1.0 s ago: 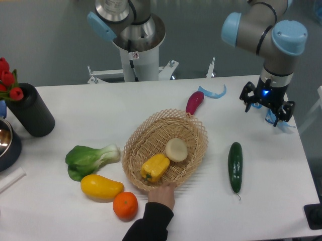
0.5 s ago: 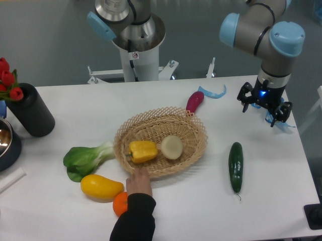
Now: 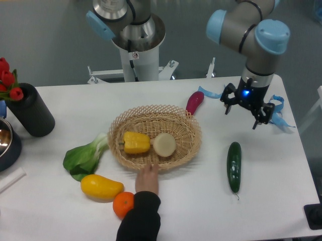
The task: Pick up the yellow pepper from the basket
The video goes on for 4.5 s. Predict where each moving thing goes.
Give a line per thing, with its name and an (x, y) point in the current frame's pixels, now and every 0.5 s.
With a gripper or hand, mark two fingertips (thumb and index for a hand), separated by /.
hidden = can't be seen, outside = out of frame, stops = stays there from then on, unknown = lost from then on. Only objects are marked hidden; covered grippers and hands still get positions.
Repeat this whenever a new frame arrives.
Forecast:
yellow bell pepper: (136, 143) (134, 140) (134, 140) (134, 140) (134, 140) (134, 141) (134, 141) (133, 142) (141, 136) (173, 126)
human hand: (139, 174)/(147, 163) (129, 197)/(139, 187) outside outside outside outside outside outside outside outside
gripper: (254, 126)/(230, 113) (233, 135)/(208, 120) (186, 139)/(168, 120) (150, 142)/(141, 120) (140, 147)/(135, 123) (137, 147)/(132, 123) (134, 151)/(130, 128) (132, 143)/(131, 140) (136, 139)/(134, 135) (173, 128)/(170, 125)

